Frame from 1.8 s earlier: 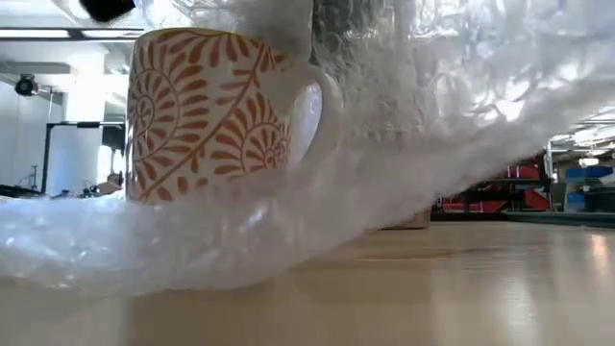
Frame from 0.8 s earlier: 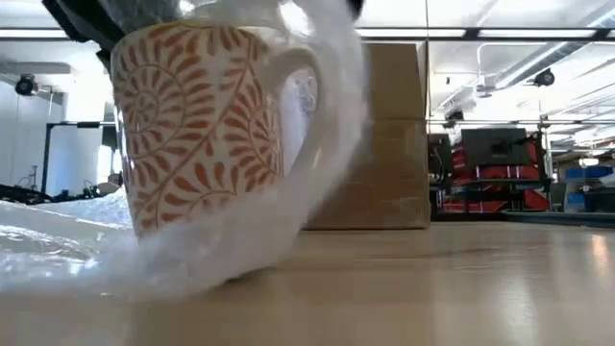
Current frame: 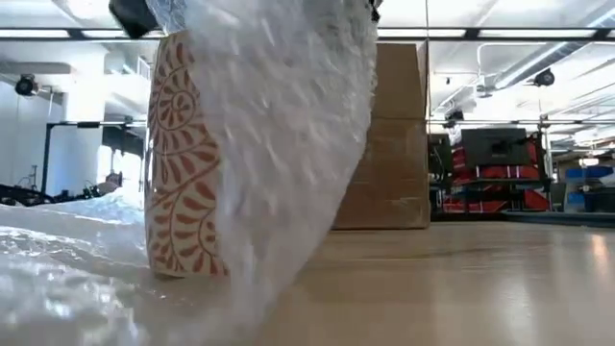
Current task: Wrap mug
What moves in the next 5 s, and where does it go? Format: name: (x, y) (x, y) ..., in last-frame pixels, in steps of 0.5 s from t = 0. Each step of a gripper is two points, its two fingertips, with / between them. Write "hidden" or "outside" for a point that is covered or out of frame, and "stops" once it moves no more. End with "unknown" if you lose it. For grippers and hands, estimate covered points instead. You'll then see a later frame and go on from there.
orange patterned mug: (231, 153) (230, 153) (232, 153) (235, 152) (238, 152) (242, 153) (246, 154) (247, 155) (244, 155) (240, 154) (231, 154)
clear bubble wrap sheet: (211, 178) (211, 178) (216, 178) (221, 178) (230, 178) (250, 180) (271, 182) (279, 183) (273, 182) (244, 176) (215, 170)
left gripper: (178, 14)/(135, 37) (182, 70)/(137, 100) (178, 68)/(134, 99) (173, 52)/(129, 82) (164, 36)/(120, 67) (143, 26)/(97, 59) (122, 16)/(74, 51) outside outside outside outside

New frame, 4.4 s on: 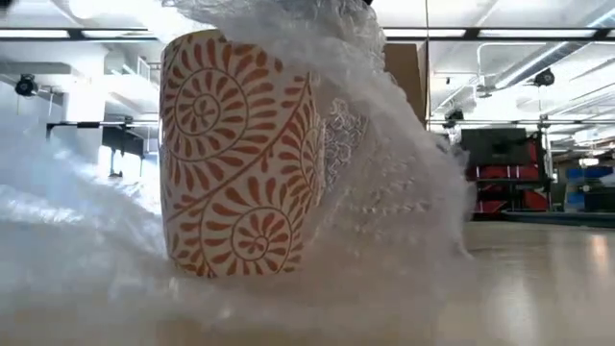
orange patterned mug: (242, 154) (233, 154) (224, 154) (217, 154) (217, 154) (221, 154) (224, 154) (225, 154) (227, 154) (232, 154) (236, 154)
clear bubble wrap sheet: (250, 178) (221, 171) (191, 164) (168, 159) (169, 159) (164, 156) (159, 154) (159, 154) (159, 154) (161, 154) (165, 154)
left gripper: outside outside outside outside outside outside outside (62, 19)/(38, 34) (67, 14)/(38, 27) (120, 24)/(86, 38) (130, 24)/(91, 40)
right gripper: (298, 53)/(327, 58) (289, 49)/(318, 53) (281, 46)/(310, 47) (274, 43)/(303, 43) (274, 42)/(303, 42) (283, 53)/(314, 56) (288, 62)/(322, 67) (288, 62)/(322, 67) (288, 62)/(322, 69) (293, 65)/(327, 72) (296, 65)/(330, 72)

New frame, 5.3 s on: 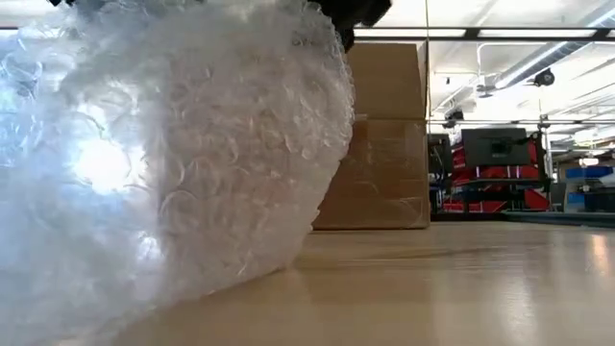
orange patterned mug: (237, 154) (237, 154) (237, 154) (237, 154) (252, 156) (255, 156) (260, 156) (266, 156) (274, 156) (279, 157) (283, 157)
clear bubble wrap sheet: (163, 154) (163, 154) (163, 154) (166, 156) (181, 160) (179, 161) (194, 159) (209, 156) (237, 156) (252, 156) (264, 151)
left gripper: (163, 29)/(115, 48) (159, 29)/(120, 56) (163, 24)/(120, 43) (154, 27)/(115, 48) (183, 38)/(139, 67) (173, 38)/(139, 65) (185, 38)/(151, 66) (197, 38)/(163, 67) (197, 42)/(163, 71) (197, 46)/(163, 78) (197, 57)/(158, 89)
right gripper: (288, 58)/(322, 62) (288, 10)/(332, 19) (307, 62)/(341, 75) (307, 65)/(341, 75) (279, 43)/(317, 53) (303, 67)/(341, 75) (298, 60)/(336, 66) (293, 53)/(332, 58) (297, 46)/(335, 51) (292, 43)/(331, 45) (294, 63)/(332, 66)

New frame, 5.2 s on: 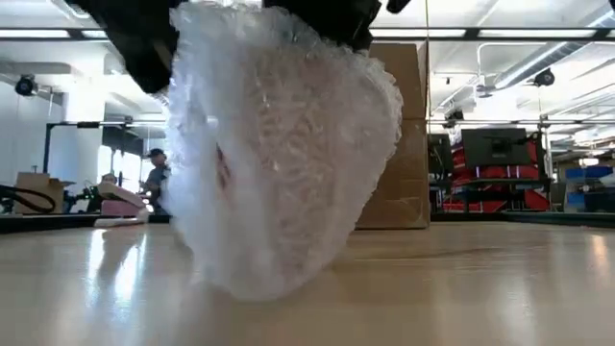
clear bubble wrap sheet: (271, 147) (271, 149) (271, 151) (274, 149) (277, 147) (271, 150) (274, 152) (271, 152) (278, 152) (286, 152) (293, 152)
left gripper: (197, 62)/(154, 93) (202, 70)/(162, 102) (207, 77)/(171, 111) (209, 79)/(173, 111) (211, 82)/(175, 111) (207, 82)/(171, 111) (211, 82)/(175, 113) (174, 60)/(123, 101) (189, 62)/(143, 104) (204, 65)/(164, 107) (219, 67)/(184, 110)
right gripper: (298, 77)/(336, 82) (298, 76)/(335, 80) (298, 75)/(334, 79) (303, 74)/(339, 77) (307, 72)/(344, 75) (293, 38)/(327, 40) (290, 86)/(325, 91) (288, 86)/(322, 91) (290, 82)/(323, 86) (292, 77)/(325, 82) (293, 72)/(327, 77)

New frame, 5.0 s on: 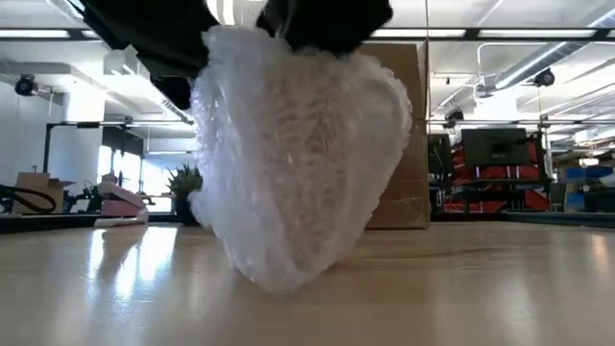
orange patterned mug: (295, 158) (297, 159) (299, 160) (302, 160) (305, 160) (311, 162) (321, 164) (321, 166) (315, 29) hidden hidden
clear bubble wrap sheet: (293, 152) (296, 152) (298, 152) (298, 153) (298, 153) (304, 153) (318, 152) (322, 162) (315, 29) hidden hidden
left gripper: (219, 67)/(184, 110) (221, 79)/(175, 113) (223, 88)/(167, 115) (220, 88)/(166, 113) (218, 87)/(166, 111) (219, 83)/(165, 110) (224, 75)/(164, 110) (217, 69)/(162, 110) (195, 32)/(153, 66) (174, 0)/(155, 11) (178, 0)/(160, 19)
right gripper: (293, 72)/(327, 77) (293, 67)/(326, 70) (294, 65)/(325, 67) (296, 75)/(329, 78) (298, 85)/(332, 88) (307, 71)/(334, 73) (327, 19)/(334, 19) (322, 82)/(359, 142) (322, 0)/(352, 13) outside (338, 66)/(357, 66)

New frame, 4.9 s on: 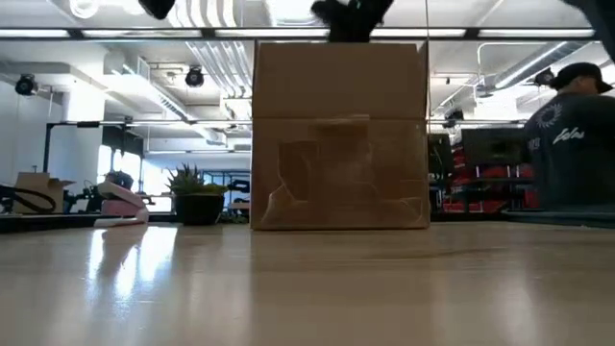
brown cardboard box: (340, 136) (348, 135) (357, 135) stops
left gripper: (178, 0)/(160, 19) (180, 0)/(160, 19) (183, 0)/(161, 18) (209, 4)/(167, 35) (216, 27)/(180, 63) (202, 57)/(157, 98) (174, 66)/(143, 127) (164, 77)/(135, 134) (151, 77)/(125, 134) (142, 74)/(119, 132) (142, 75)/(119, 132)
right gripper: (338, 67)/(357, 67) (335, 62)/(357, 62) (332, 58)/(357, 58) (395, 20)/(437, 14) (471, 8)/(505, 57) (503, 50)/(538, 91) (491, 49)/(514, 100) (487, 75)/(513, 124) (484, 89)/(515, 139) (486, 92)/(519, 139) (492, 84)/(522, 132)

